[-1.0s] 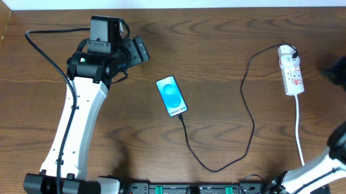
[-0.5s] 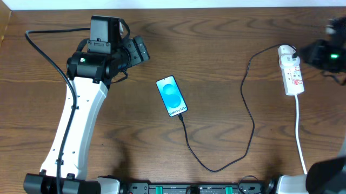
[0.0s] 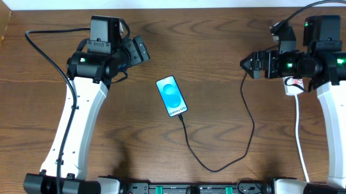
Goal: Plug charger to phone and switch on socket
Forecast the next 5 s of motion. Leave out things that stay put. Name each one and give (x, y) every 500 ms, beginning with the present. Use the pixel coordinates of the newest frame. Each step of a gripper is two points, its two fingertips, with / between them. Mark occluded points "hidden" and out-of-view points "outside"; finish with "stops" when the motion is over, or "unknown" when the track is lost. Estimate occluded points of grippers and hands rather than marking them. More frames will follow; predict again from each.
robot's left gripper: (122, 56)/(147, 46) (122, 56)/(147, 46) (122, 56)/(147, 46) (122, 56)/(147, 46) (122, 56)/(147, 46) (122, 56)/(147, 46) (122, 56)/(147, 46) (121, 56)/(146, 46) (115, 55)/(140, 46) (97, 68)/(125, 62) (88, 96)/(116, 92)
robot's right gripper: (244, 64)/(268, 62) (248, 61)/(275, 59) (268, 45)/(301, 42) (269, 81)/(303, 80) (266, 99)/(297, 99) (260, 107)/(290, 107) stops

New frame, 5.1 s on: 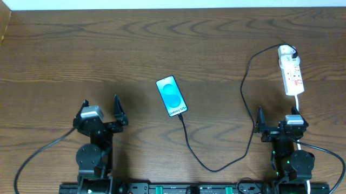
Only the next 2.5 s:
robot's left gripper: (88, 100)/(116, 97) (92, 110)/(119, 107) stops

